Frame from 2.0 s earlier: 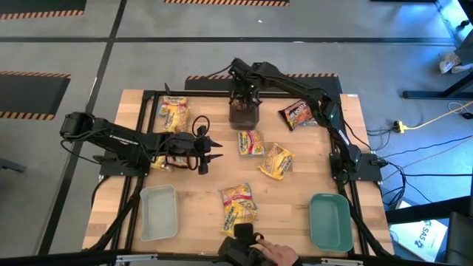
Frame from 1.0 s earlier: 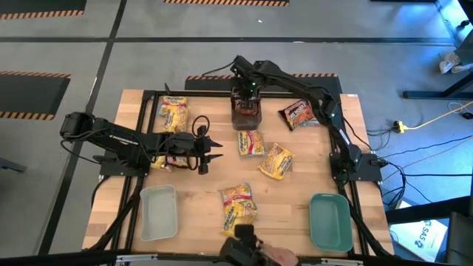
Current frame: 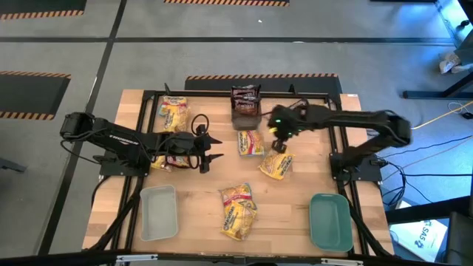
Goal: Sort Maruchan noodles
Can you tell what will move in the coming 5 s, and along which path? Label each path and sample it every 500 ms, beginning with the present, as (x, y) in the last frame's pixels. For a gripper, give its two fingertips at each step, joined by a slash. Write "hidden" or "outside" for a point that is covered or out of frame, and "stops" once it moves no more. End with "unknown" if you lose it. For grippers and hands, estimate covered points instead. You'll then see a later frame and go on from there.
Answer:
dark brown noodle packet: (296, 115) (296, 115) (296, 115) (295, 115) (292, 118) (291, 119) (289, 121) (288, 123) (286, 125) (284, 130) (281, 134)
robot's left gripper: (223, 143)/(224, 154) (223, 143)/(224, 154) (223, 143)/(224, 154) (223, 143)/(224, 154) (223, 143)/(224, 153) (223, 143)/(224, 153) (224, 142)/(226, 152) (229, 139)/(232, 149) stops
robot's right gripper: (275, 134)/(275, 133) (296, 115)/(299, 113) (296, 110)/(310, 103) (293, 113)/(304, 109) (296, 113)/(297, 113) (296, 112)/(296, 112) (287, 123)/(287, 123) (288, 123)/(293, 118) (283, 133)/(288, 128) (280, 140)/(285, 135) (279, 139)/(284, 134)

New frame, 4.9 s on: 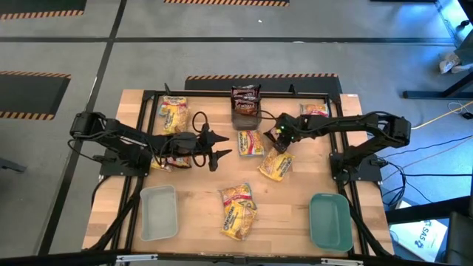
dark brown noodle packet: (282, 134) (281, 137) (280, 140) (276, 144) (274, 146) (275, 146) (276, 146) (276, 147) (275, 148) (272, 148) (269, 148)
yellow and pink noodle packet: (251, 143) (250, 143) (250, 143) (244, 145) (239, 147) stops
yellow noodle packet: (276, 163) (274, 167) (273, 171) (270, 176) (268, 179) stops
robot's left gripper: (230, 140)/(232, 150) (230, 140)/(232, 150) (231, 141)/(233, 151) (231, 142)/(233, 152) (246, 146)/(249, 155) (263, 145)/(267, 153) (266, 148)/(270, 156) (266, 147)/(270, 156) (265, 148)/(269, 156) (264, 149)/(268, 157) (260, 142)/(263, 152)
robot's right gripper: (279, 140)/(284, 135) (285, 132)/(289, 126) (287, 136)/(291, 131) (275, 152)/(278, 147) (277, 143)/(281, 137) (291, 137)/(296, 133) (289, 134)/(294, 130) (283, 141)/(289, 133) (277, 149)/(283, 143) (276, 148)/(277, 144) (275, 142)/(276, 139)

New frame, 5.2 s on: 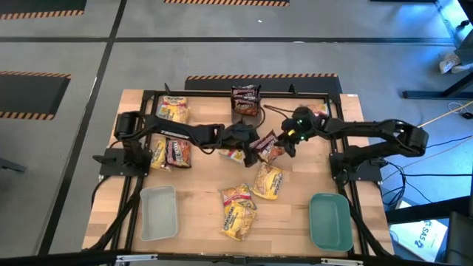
dark brown noodle packet: (268, 148) (265, 149) (262, 149) (259, 147) (256, 141) (249, 108) (247, 102) (246, 105) (246, 109) stops
robot's left gripper: (259, 138)/(263, 149) (256, 135)/(261, 146) (256, 142)/(260, 153) (258, 148)/(260, 155) (256, 146)/(257, 151) (247, 103)/(247, 110) (246, 105)/(246, 112) (245, 108)/(244, 114) (245, 102)/(246, 111) (251, 103)/(250, 113) (252, 98)/(252, 108)
robot's right gripper: (274, 145)/(274, 142) (269, 146)/(269, 144) (265, 145)/(265, 143) (263, 144)/(263, 142) (272, 152)/(272, 145) (275, 169)/(275, 159) stops

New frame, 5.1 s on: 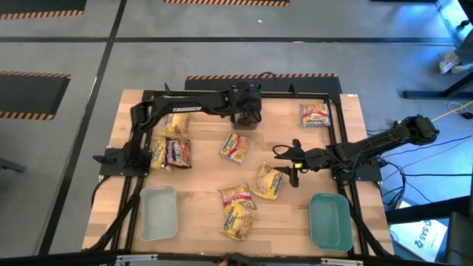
dark brown noodle packet: (178, 153) (178, 153) (178, 153) (178, 153) (179, 153) (192, 157) (203, 157) (204, 157) (204, 157) (205, 160) (205, 161)
robot's left gripper: (252, 96)/(253, 106) (221, 110)/(226, 120) (182, 137)/(190, 143) (168, 148)/(177, 151) (165, 149)/(174, 152) (184, 153)/(191, 155) (199, 151)/(204, 153) (191, 151)/(196, 155) (189, 150)/(197, 155) (196, 154)/(203, 158) (198, 158)/(205, 161)
robot's right gripper: (274, 168)/(275, 159) (272, 169)/(273, 159) (264, 171)/(264, 161) (264, 172)/(264, 161) (264, 172)/(264, 161) (264, 172)/(264, 161) (264, 172)/(264, 162) (245, 175)/(245, 165) (218, 162)/(219, 152) (212, 160)/(212, 151) (211, 162)/(211, 152)

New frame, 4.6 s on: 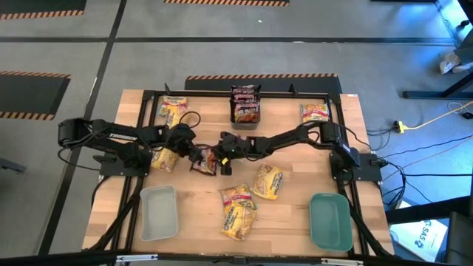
dark brown noodle packet: (205, 160) (205, 161) (205, 162) (206, 163) (207, 164) (207, 164) (208, 164) (207, 163) (207, 163) (210, 162) (218, 154)
robot's left gripper: (197, 156)/(204, 159) (199, 158)/(205, 161) (199, 156)/(205, 160) (192, 155)/(200, 159) (197, 160)/(204, 163) (197, 159)/(204, 162) (200, 162)/(207, 165) (206, 160)/(211, 163) (206, 161)/(210, 165) (208, 163)/(209, 166) (216, 156)/(217, 161)
robot's right gripper: (211, 160)/(212, 151) (211, 163)/(211, 154) (220, 167)/(220, 157) (217, 170)/(218, 160) (217, 167)/(218, 158) (217, 167)/(217, 158) (217, 167)/(218, 158) (215, 169)/(216, 159) (215, 167)/(215, 158) (222, 177)/(221, 167) (245, 181)/(245, 170)

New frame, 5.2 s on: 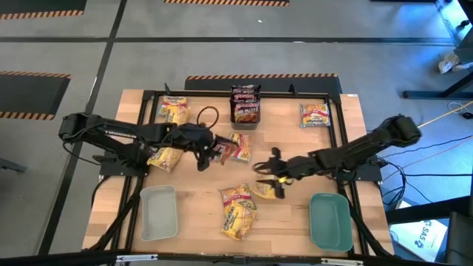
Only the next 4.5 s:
dark brown noodle packet: (222, 150) (242, 117) (244, 113) (244, 112) (245, 114) (245, 116) stops
robot's left gripper: (220, 147)/(221, 152) (237, 115)/(238, 120) (246, 102)/(246, 107) (244, 109)/(243, 114) (246, 112)/(244, 119) (248, 109)/(246, 119) (248, 106)/(247, 115) (251, 100)/(252, 110) (234, 126)/(236, 136) (231, 144)/(233, 153)
robot's right gripper: (257, 181)/(257, 171) (266, 175)/(266, 164) (270, 171)/(271, 161) (272, 170)/(273, 160) (272, 168)/(274, 159) (272, 169)/(274, 159) (272, 169)/(274, 159) (271, 169)/(273, 159) (269, 164)/(271, 155) (258, 147)/(261, 140)

